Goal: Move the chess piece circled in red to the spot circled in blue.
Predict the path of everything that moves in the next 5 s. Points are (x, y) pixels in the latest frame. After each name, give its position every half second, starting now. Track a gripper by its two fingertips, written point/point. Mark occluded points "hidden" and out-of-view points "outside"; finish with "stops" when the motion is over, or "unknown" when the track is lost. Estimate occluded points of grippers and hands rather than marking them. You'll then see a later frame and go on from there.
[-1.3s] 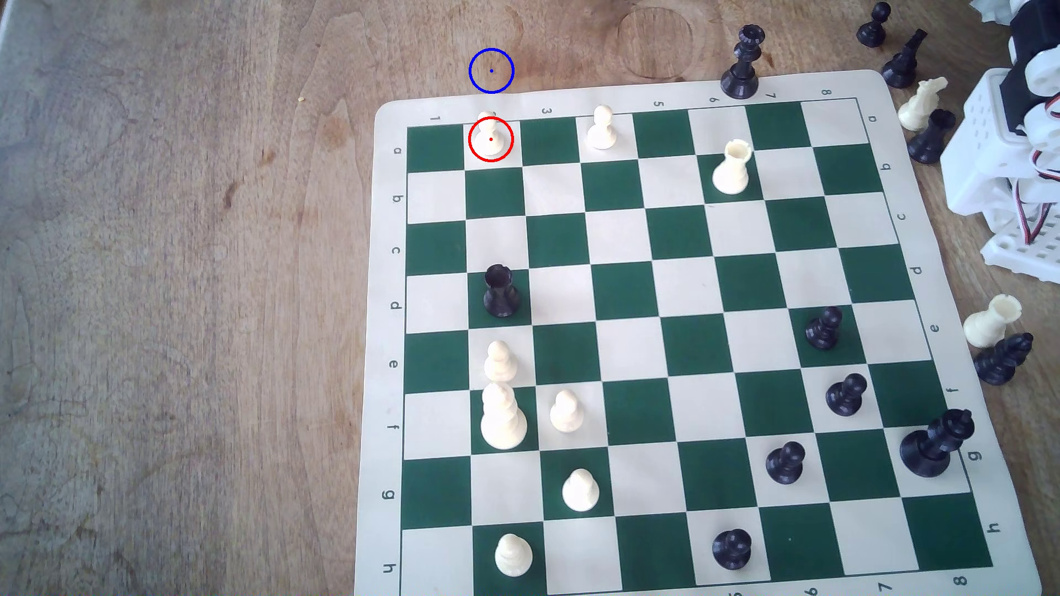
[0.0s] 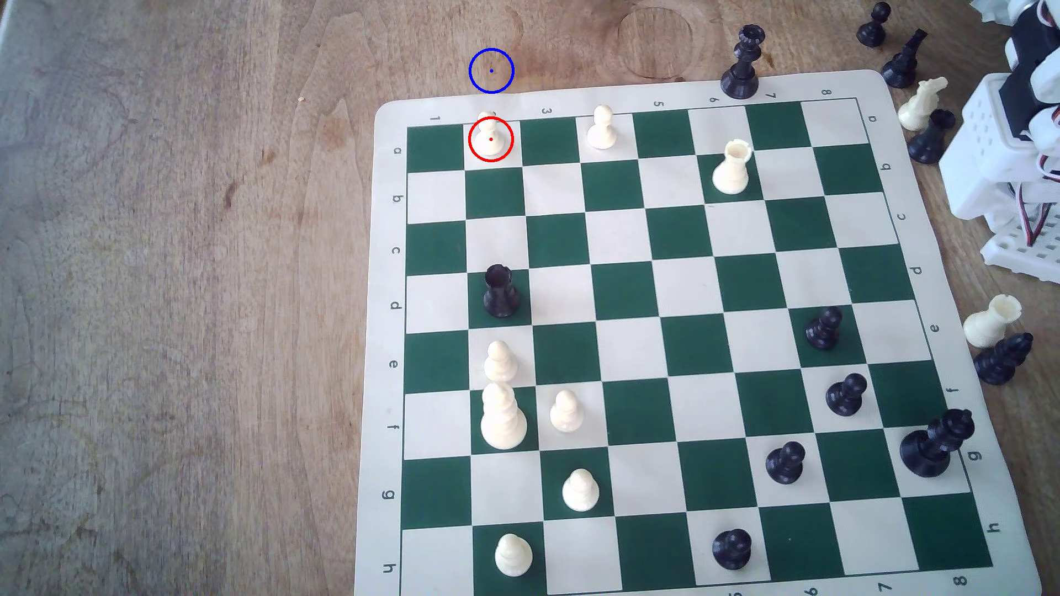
white pawn: (489, 136) (489, 136) (489, 136) (489, 136) (489, 136) (489, 136) (489, 136) (489, 136) (489, 125) (489, 112) (491, 94)
gripper: outside (697, 82)/(696, 76) (635, 118)/(634, 105) (533, 87)/(537, 64) (497, 109)/(503, 87) (475, 125)/(481, 104) (482, 141)/(487, 121) (470, 135)/(474, 122) (478, 139)/(480, 131) (463, 93)/(466, 85) (484, 77)/(487, 69)

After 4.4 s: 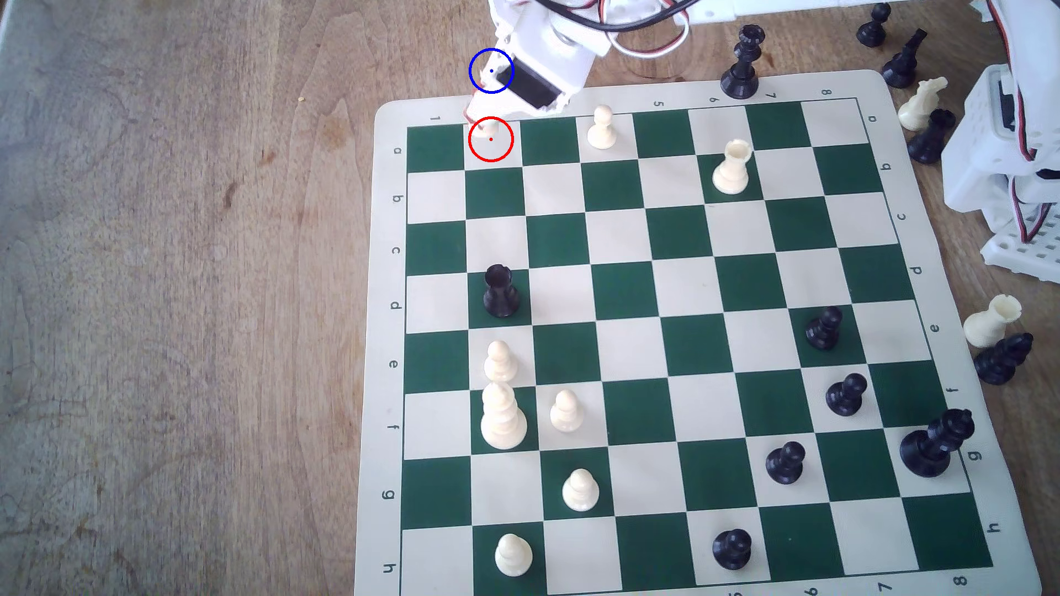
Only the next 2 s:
white pawn: (489, 116) (491, 98) (493, 80) stops
gripper: (466, 117)/(469, 110) (477, 56)/(480, 49) (479, 83)/(482, 75) (468, 75)/(478, 49) (474, 34)/(489, 3)

